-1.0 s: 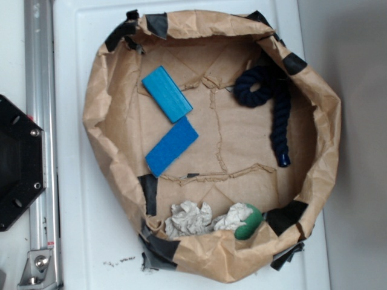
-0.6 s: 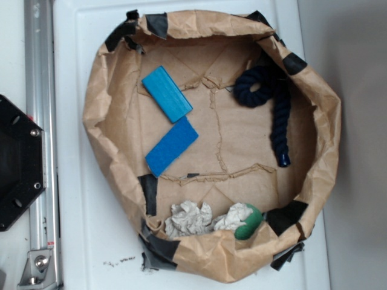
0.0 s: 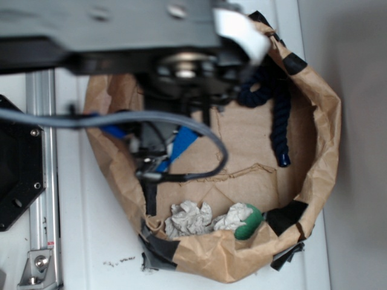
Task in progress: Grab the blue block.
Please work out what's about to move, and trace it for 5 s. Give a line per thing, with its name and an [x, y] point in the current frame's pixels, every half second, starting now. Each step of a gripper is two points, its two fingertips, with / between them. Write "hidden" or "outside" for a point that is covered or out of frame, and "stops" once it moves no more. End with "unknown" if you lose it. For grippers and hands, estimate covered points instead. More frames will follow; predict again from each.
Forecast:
blue sponge: [172, 147] [172, 147] [172, 147] [174, 148] [178, 147] [163, 139] [166, 143] [166, 143] [166, 143] [169, 145] [184, 155]
robot's right gripper: [165, 67]/[154, 141] [194, 85]/[165, 137] [174, 67]/[139, 108] [176, 70]/[143, 110] [173, 78]/[152, 112] [183, 69]/[180, 91] [216, 110]/[214, 129] [171, 88]/[153, 128] [173, 74]/[149, 128] [180, 87]/[163, 138] [199, 80]/[183, 128]

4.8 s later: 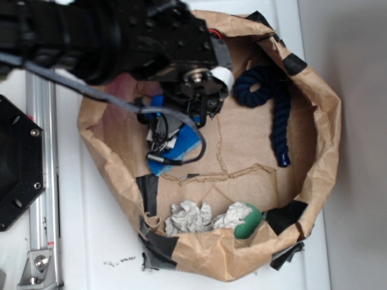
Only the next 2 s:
blue wooden block: [177, 107] [179, 101] [177, 98] [171, 100] [164, 102]
blue sponge: [174, 149] [200, 164] [216, 173] stops
crumpled white paper: [232, 219] [227, 219] stops
robot's right gripper: [189, 83]/[173, 132] [212, 79]/[198, 128] [211, 82]/[203, 116] [209, 82]/[203, 108] [204, 83]/[200, 111]

